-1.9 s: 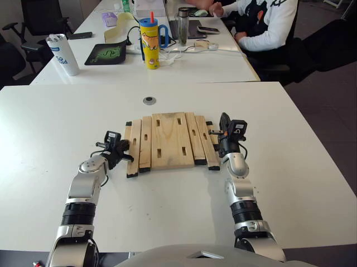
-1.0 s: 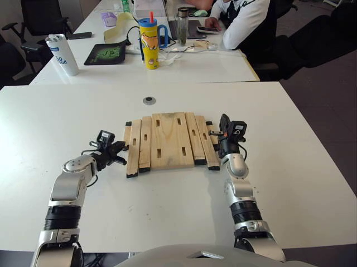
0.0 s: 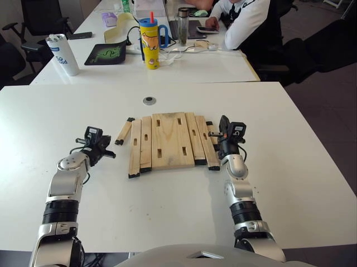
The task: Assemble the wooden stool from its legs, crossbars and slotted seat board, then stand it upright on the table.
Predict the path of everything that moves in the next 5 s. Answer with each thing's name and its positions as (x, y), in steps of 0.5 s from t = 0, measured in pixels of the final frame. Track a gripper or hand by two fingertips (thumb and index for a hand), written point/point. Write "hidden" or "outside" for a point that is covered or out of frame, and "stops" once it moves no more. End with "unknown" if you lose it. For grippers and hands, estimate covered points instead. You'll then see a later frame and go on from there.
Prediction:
short wooden crossbar: (124, 131) (124, 131) (125, 132) (134, 128) (156, 117) (175, 110) (177, 114) (180, 118) (185, 122) (199, 122) (208, 121)
left gripper: (105, 137)/(110, 137) (113, 140)/(121, 141) (117, 140)/(125, 142) (125, 137)/(133, 139) (144, 128)/(151, 132) (159, 122)/(166, 127) (160, 123)/(168, 130) (160, 123)/(170, 132) (158, 123)/(167, 133) (141, 120)/(147, 123) (131, 118)/(135, 118)
right gripper: (222, 116)/(224, 115) (222, 116)/(224, 115) (221, 116)/(223, 115) (216, 114)/(218, 111) (203, 108)/(204, 100) (193, 104)/(193, 92) (193, 106)/(193, 96) (193, 107)/(192, 99) (196, 108)/(195, 102) (209, 111)/(210, 105) (216, 111)/(219, 106)

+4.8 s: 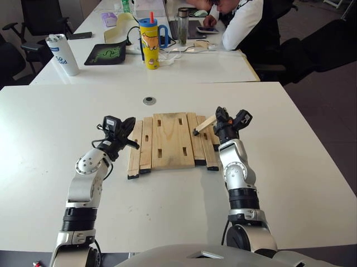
short wooden crossbar: (208, 122) (209, 120) (210, 117) (213, 117) (216, 118) (216, 118) (214, 118) stops
slotted wooden leg: (196, 139) (199, 137) (202, 136) (206, 136) (210, 137) stops
slotted wooden leg: (207, 142) hidden hidden hidden (228, 142) stops
short wooden crossbar: (214, 136) hidden hidden hidden (240, 136) hidden hidden (240, 136) stops
right gripper: (218, 112)/(219, 107) (213, 109)/(218, 106) (209, 105)/(216, 105) (209, 108)/(218, 109) (215, 92)/(228, 92) (218, 67)/(231, 66) (217, 75)/(230, 74) (231, 58)/(245, 58) (213, 95)/(224, 98) (199, 126)/(207, 131) (200, 131)/(210, 134)

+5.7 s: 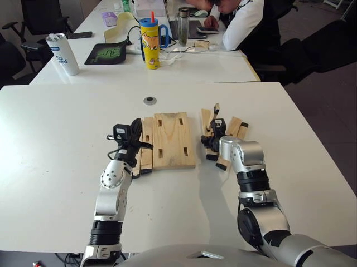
slotted wooden seat board: (172, 140) (172, 140) (172, 140) (172, 140) (172, 140) (172, 140) (172, 140) (172, 140) (174, 133) (175, 129) (175, 129)
short wooden crossbar: (213, 116) (200, 106) (187, 95) (185, 103) (183, 111) (183, 110) (157, 107) (142, 98) (143, 106) (147, 110) (152, 112)
slotted wooden leg: (209, 134) (187, 117) (165, 100) (163, 108) (162, 115) (163, 115) (142, 117) (129, 112) (127, 117) (128, 119) (129, 120)
left gripper: (136, 119)/(140, 118) (143, 112)/(146, 110) (150, 104)/(153, 102) (145, 102)/(148, 98) (141, 100)/(143, 95) (142, 100)/(144, 95) (118, 105)/(120, 100) (103, 102)/(105, 98) (104, 105)/(108, 101) (107, 104)/(112, 101) (110, 106)/(115, 103)
right gripper: (202, 137)/(214, 137) (188, 127)/(199, 120) (174, 116)/(184, 103) (173, 123)/(183, 110) (172, 130)/(182, 117) (173, 129)/(183, 116) (175, 129)/(178, 114) (185, 167)/(185, 153) (180, 159)/(183, 147) (177, 154)/(181, 143) (177, 154)/(181, 142)

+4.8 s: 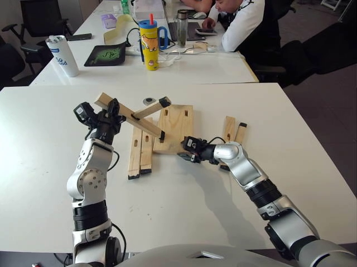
slotted wooden seat board: (175, 129) (175, 129) (175, 129) (175, 129) (175, 129) (176, 128) (177, 127) (177, 127) (177, 127) (179, 124) (180, 122)
short wooden crossbar: (151, 109) (147, 113) (146, 113) (155, 114) (165, 115) (174, 118) (176, 120) (175, 121) (174, 121) (178, 117) (182, 114)
slotted wooden leg: (129, 116) (127, 122) (127, 123) (132, 119) (140, 115) (149, 114) (151, 113) (149, 113) (149, 113) (153, 111) (157, 109)
left gripper: (111, 102)/(116, 98) (106, 110)/(111, 107) (105, 110)/(110, 108) (113, 104)/(120, 101) (124, 97)/(133, 95) (136, 95)/(147, 94) (139, 96)/(150, 95) (136, 96)/(147, 95) (102, 63)/(128, 61) (112, 107)/(133, 106) (122, 150)/(138, 152)
right gripper: (177, 154)/(181, 142) (177, 154)/(181, 142) (177, 154)/(182, 142) (177, 154)/(182, 142) (177, 154)/(181, 142) (177, 153)/(182, 142) (177, 153)/(181, 142) (176, 153)/(180, 142) (176, 153)/(180, 142) (179, 149)/(185, 139) (183, 144)/(190, 136)

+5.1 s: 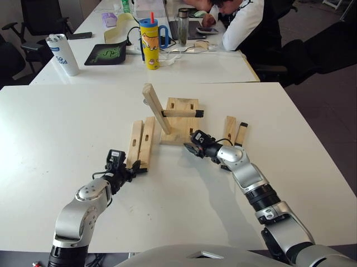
short wooden crossbar: (183, 113) (183, 113) (183, 113) (183, 113) (183, 113) (183, 113) (183, 113) (183, 113) (183, 113) (192, 114) (197, 114)
slotted wooden leg: (134, 149) (128, 147) (119, 130) (104, 61) (148, 47) (166, 52) (173, 56) (186, 56) (224, 64) (236, 86) (233, 102)
slotted wooden leg: (157, 109) (157, 109) (157, 109) (157, 109) (157, 109) (157, 109) (157, 109) (157, 109) (157, 109) (167, 111) (172, 112)
left gripper: (124, 159)/(139, 161) (114, 163)/(129, 164) (108, 149)/(121, 148) (93, 93)/(113, 95) (124, 78)/(145, 88) (135, 83)/(154, 96) (134, 90)/(153, 103) (129, 93)/(151, 110) (145, 108)/(161, 123) (162, 114)/(176, 130) (169, 114)/(183, 130)
right gripper: (184, 144)/(191, 135) (183, 144)/(190, 136) (178, 143)/(186, 133) (168, 88)/(172, 85) (169, 15)/(177, 26) (173, 6)/(185, 12) (179, 11)/(192, 10) (197, 16)/(209, 15) (237, 36)/(248, 37) (248, 63)/(259, 64) (243, 81)/(253, 81)

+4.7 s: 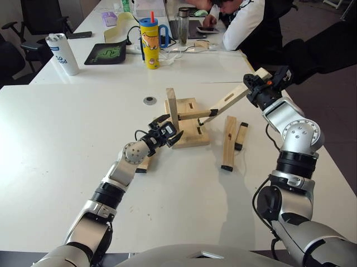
slotted wooden seat board: (186, 122) (187, 123) (187, 121) (185, 121) (184, 120) (182, 121) (180, 122) (180, 122) (180, 122) (178, 121) (175, 121)
short wooden crossbar: (198, 115) (196, 114) (200, 111) (197, 110) (194, 110) (192, 110) (191, 111) (191, 111) (191, 111) (188, 110) (181, 110)
slotted wooden leg: (234, 97) (233, 106) (230, 101) (224, 99) (221, 99) (219, 100) (217, 101) (217, 101) (217, 101) (214, 101) (207, 99)
slotted wooden leg: (173, 112) (171, 113) (176, 112) (173, 112) (170, 112) (168, 113) (167, 113) (167, 113) (167, 113) (164, 113) (158, 113)
left gripper: (170, 115)/(184, 131) (168, 114)/(182, 130) (168, 114)/(180, 129) (167, 113)/(180, 129) (166, 112)/(181, 128) (162, 113)/(178, 125) (159, 111)/(175, 120) (158, 93)/(177, 102) (156, 91)/(176, 97) (152, 94)/(171, 97) (144, 97)/(161, 97)
right gripper: (244, 76)/(255, 77) (242, 84)/(252, 85) (236, 79)/(247, 80) (227, 77)/(239, 78) (223, 78)/(236, 79) (220, 79)/(233, 80) (217, 80)/(231, 81) (217, 80)/(231, 81) (217, 80)/(230, 81) (214, 80)/(227, 80) (206, 79)/(219, 79)
person's hand: (209, 23)/(210, 27) (214, 18)/(210, 22) (212, 19)/(209, 23) (211, 21)/(208, 24) (208, 23)/(207, 27) (206, 23)/(204, 27) (204, 23)/(202, 27) (204, 25)/(202, 28) (204, 26)/(203, 29) (204, 26)/(205, 30) (204, 28)/(206, 32)

